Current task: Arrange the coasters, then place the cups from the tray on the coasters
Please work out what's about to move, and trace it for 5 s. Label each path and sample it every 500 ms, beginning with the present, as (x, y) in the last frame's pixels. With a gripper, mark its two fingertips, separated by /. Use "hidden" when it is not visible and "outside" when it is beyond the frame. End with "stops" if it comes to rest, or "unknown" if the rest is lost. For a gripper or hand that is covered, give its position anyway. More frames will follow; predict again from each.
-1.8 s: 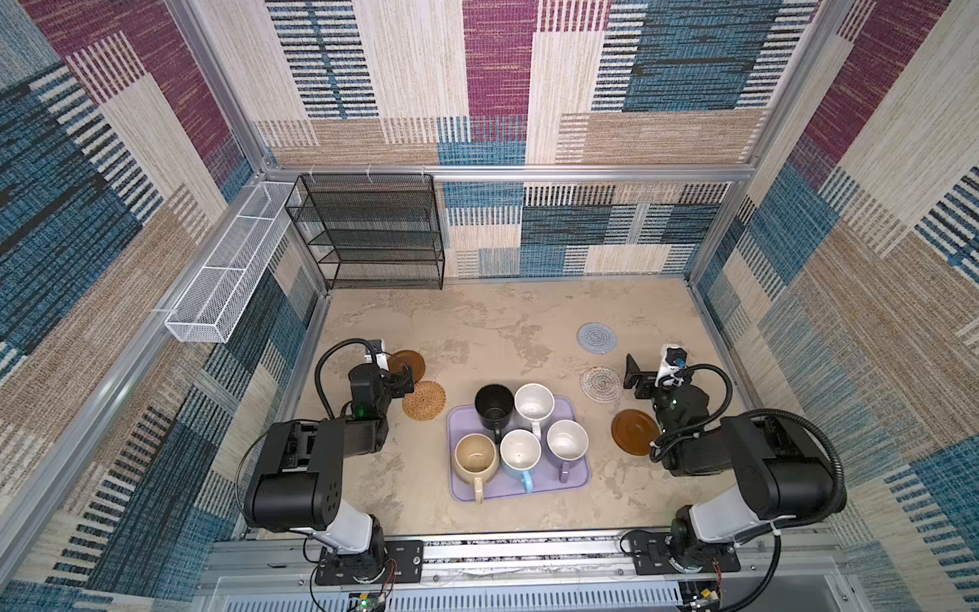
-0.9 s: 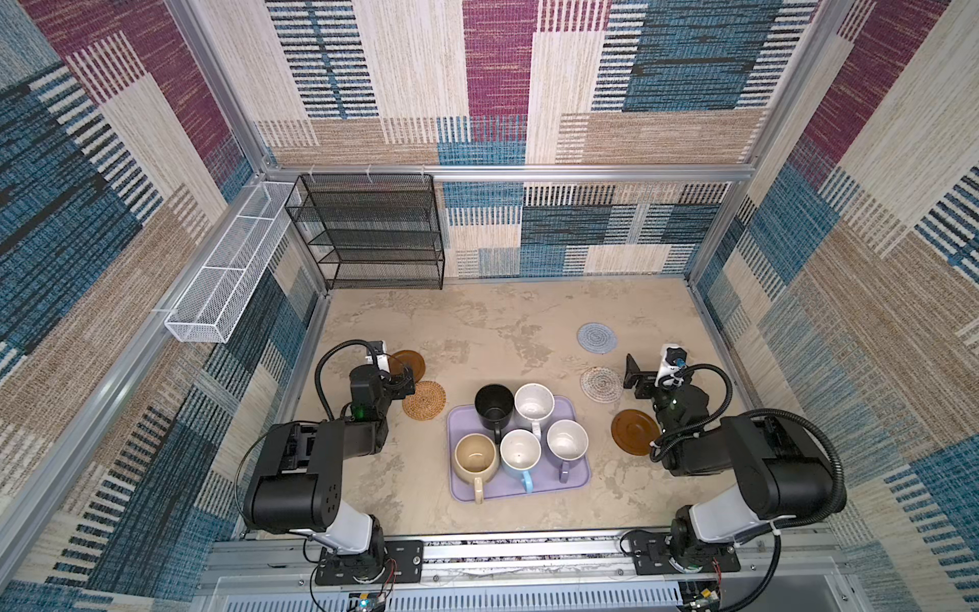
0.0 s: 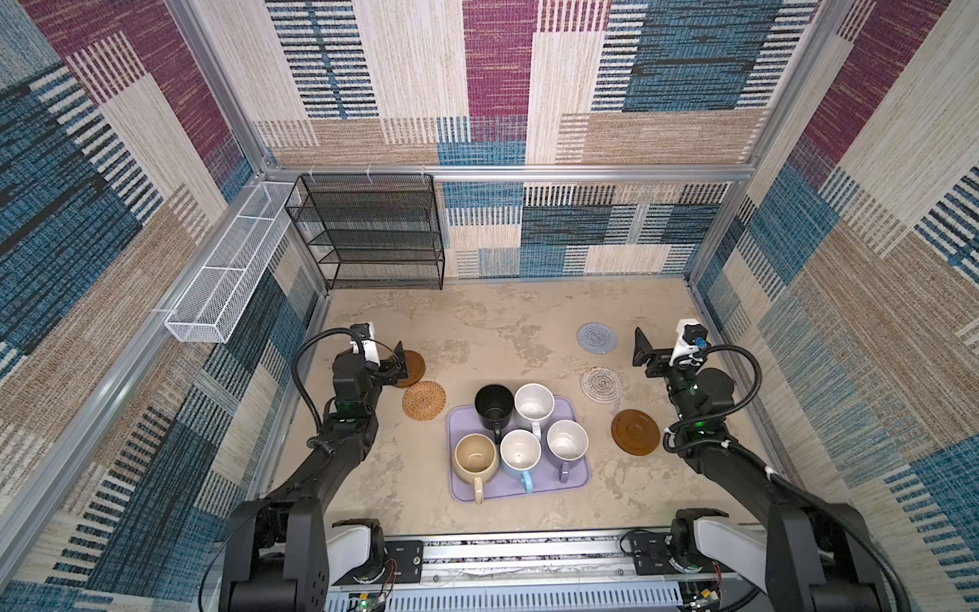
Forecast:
brown wooden coaster: (405, 367) (405, 367) (405, 367) hidden hidden (403, 370) (415, 359) (422, 347) stops
robot's left gripper: (360, 347)/(400, 344) (384, 373)/(409, 355) (390, 379)/(417, 360) (402, 374)/(425, 363) (411, 376)/(431, 368) (412, 367)/(432, 361) (425, 352)/(442, 347) (431, 340)/(447, 335) (424, 335)/(448, 327) (420, 351)/(453, 339) (431, 396)/(462, 383)
robot's right gripper: (638, 329)/(680, 327) (653, 334)/(687, 339) (597, 336)/(626, 334) (537, 353)/(566, 341) (524, 362)/(551, 349) (524, 362)/(551, 350) (521, 362)/(547, 351) (500, 366)/(526, 353) (499, 363)/(526, 349) (509, 362)/(538, 348) (510, 376)/(537, 366)

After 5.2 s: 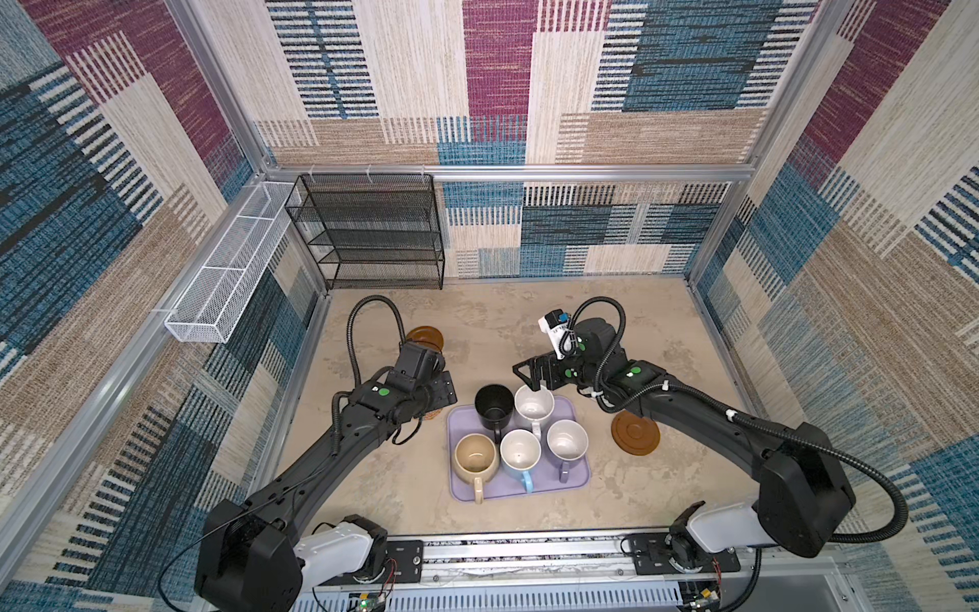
woven rattan coaster: (424, 401) (424, 401) (424, 401) (431, 392) (451, 374) (460, 364) (463, 357) (467, 350) stops
robot's left gripper: (420, 397)/(451, 387) (415, 400)/(445, 393) (418, 401)/(442, 394) (426, 395)/(445, 389) (450, 377)/(466, 371) (465, 359)/(482, 354) (464, 352)/(481, 346) (462, 351)/(480, 344) (460, 343)/(485, 335) (451, 346)/(485, 334) (476, 359)/(503, 352)
robot's right gripper: (513, 369)/(541, 359) (523, 372)/(553, 362) (519, 370)/(548, 362) (513, 367)/(542, 360) (513, 360)/(543, 352) (517, 350)/(547, 345) (518, 352)/(547, 348) (516, 351)/(544, 346) (516, 346)/(545, 342) (530, 338)/(561, 335) (571, 328)/(600, 331)

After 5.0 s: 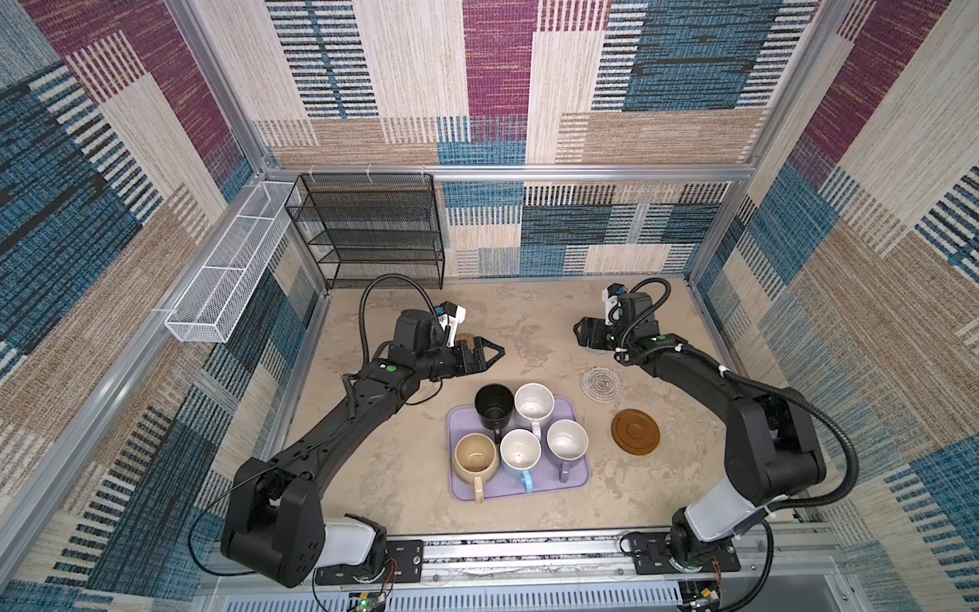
blue woven coaster: (597, 338) (595, 338) (591, 338) (560, 340) (524, 349) (516, 350) stops
robot's left gripper: (477, 358)/(504, 352) (477, 349)/(506, 341) (476, 354)/(506, 346) (474, 357)/(504, 348) (471, 356)/(500, 346) (470, 358)/(500, 349) (471, 354)/(501, 345) (486, 350)/(514, 343) (515, 361)/(547, 358) (510, 358)/(545, 355) (500, 350)/(535, 347)
robot's right gripper: (574, 328)/(601, 332) (587, 331)/(605, 334) (583, 334)/(597, 336) (549, 339)/(562, 338) (514, 348)/(527, 346) (506, 350)/(519, 347) (502, 319)/(521, 315) (537, 339)/(574, 332) (576, 373)/(612, 377) (583, 386)/(606, 390) (576, 370)/(597, 373)

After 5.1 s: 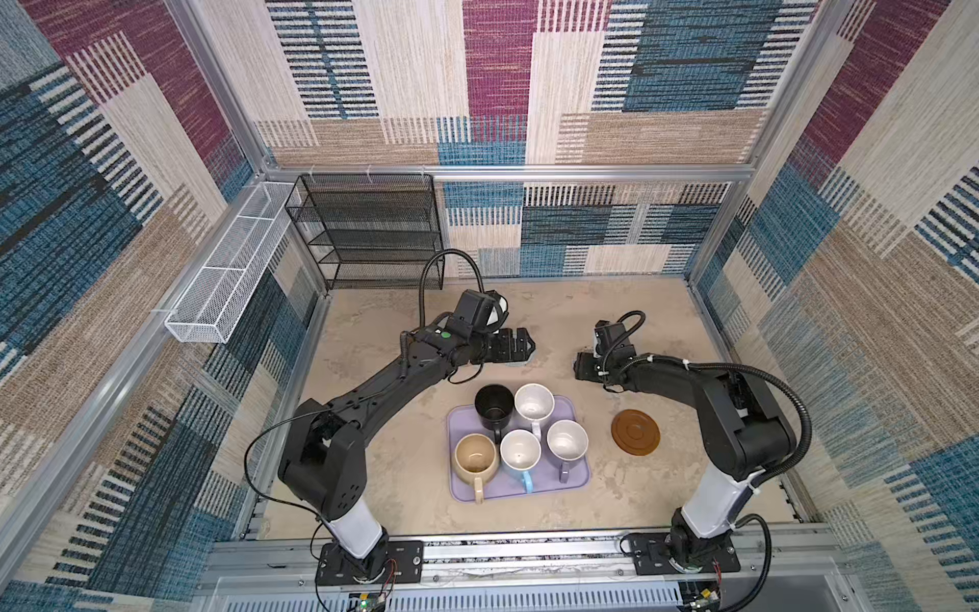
pale multicolored woven coaster: (590, 370) (569, 358) (562, 355) (558, 350) stops
brown wooden coaster: (635, 431) (635, 431) (635, 431) (635, 431) (635, 431) (635, 431) (635, 431) (635, 431) (635, 431) (631, 426) (622, 409)
robot's left gripper: (499, 350)/(534, 346) (485, 346)/(521, 342) (484, 346)/(519, 341) (485, 346)/(520, 341) (485, 342)/(519, 338) (479, 357)/(512, 354) (496, 389)/(528, 390) (512, 390)/(544, 393) (516, 389)/(547, 392) (512, 386)/(544, 390) (506, 376)/(540, 379)
robot's right gripper: (574, 368)/(595, 371) (552, 354)/(572, 355) (544, 358)/(564, 358) (543, 354)/(563, 353) (539, 342)/(570, 341) (564, 357)/(601, 356) (588, 389)/(626, 396) (609, 411)/(634, 420) (611, 426)/(632, 433) (608, 419)/(625, 424) (601, 400)/(616, 405)

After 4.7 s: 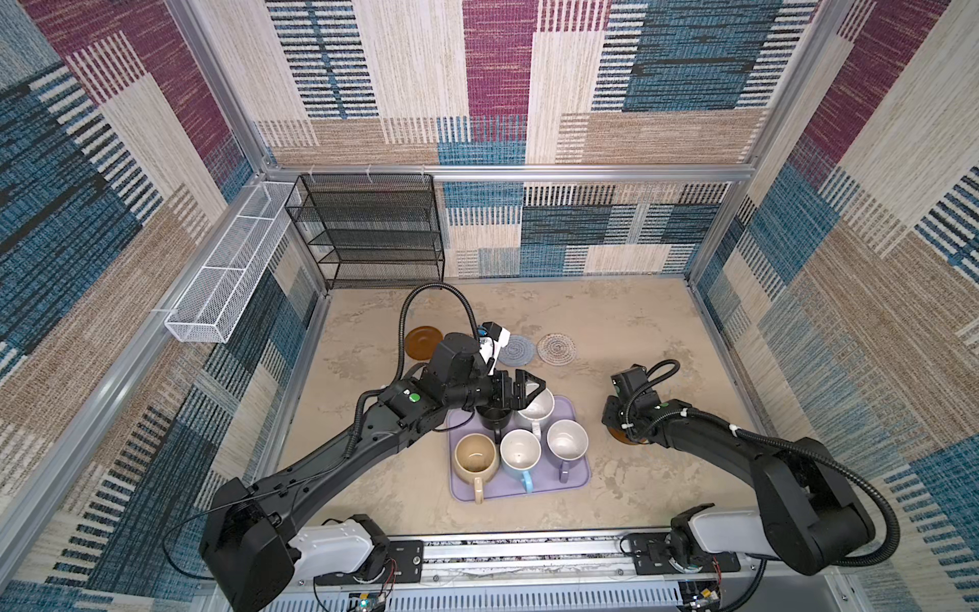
brown wooden coaster: (629, 422) (618, 401) (604, 372) (601, 358) stops
robot's left gripper: (512, 381)/(545, 385) (506, 370)/(541, 372) (514, 351)/(549, 351) (522, 350)/(555, 349) (523, 350)/(557, 349) (523, 349)/(557, 349) (522, 348)/(555, 348) (491, 355)/(528, 357) (458, 391)/(496, 388) (463, 412)/(492, 409) (470, 424)/(499, 424)
robot's right gripper: (606, 413)/(623, 418) (598, 390)/(613, 395) (586, 362)/(600, 367) (584, 348)/(598, 353) (582, 345)/(596, 350) (582, 343)/(596, 347) (585, 331)/(601, 335) (582, 329)/(615, 334) (579, 356)/(605, 353) (568, 365)/(591, 359) (543, 377)/(570, 368)

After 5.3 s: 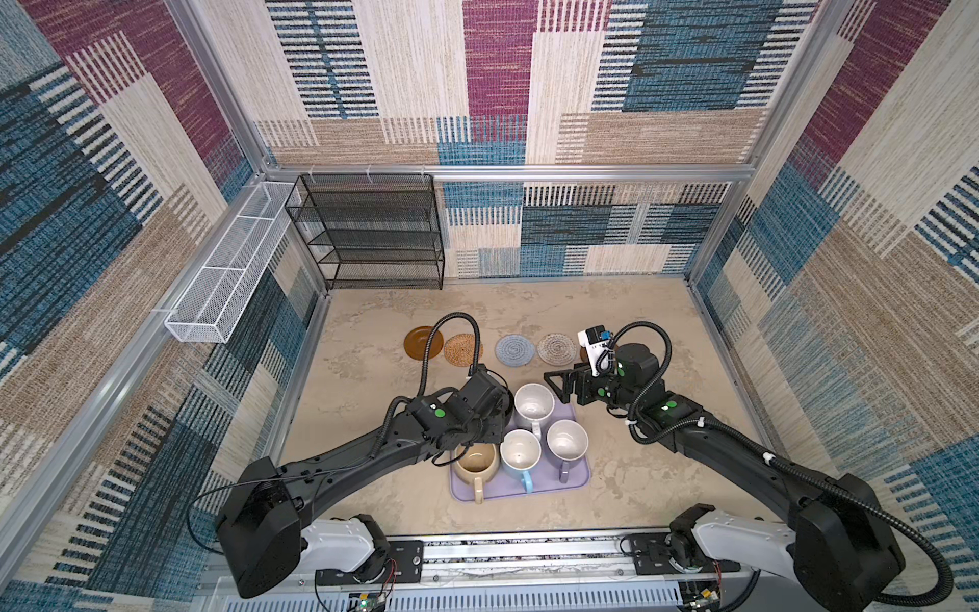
black mug: (494, 409) (499, 407) (507, 405) (510, 404) (510, 404) (504, 398) (489, 376) (469, 349) (452, 328) (442, 322) (434, 320)
robot's left gripper: (478, 423)/(503, 424) (483, 423)/(503, 424) (482, 424)/(502, 426) (485, 425)/(501, 426) (492, 424)/(497, 424) (487, 421)/(494, 421) (480, 396)/(486, 396) (461, 371)/(468, 371) (443, 350)/(449, 350) (430, 347)/(436, 346) (417, 350)/(422, 349)
robot's right gripper: (545, 376)/(573, 368) (546, 376)/(575, 368) (547, 374)/(577, 367) (548, 374)/(578, 366) (545, 378)/(573, 368) (543, 382)/(569, 370) (537, 389)/(559, 372) (538, 381)/(562, 363) (517, 356)/(543, 346) (498, 342)/(524, 335) (485, 342)/(510, 336)

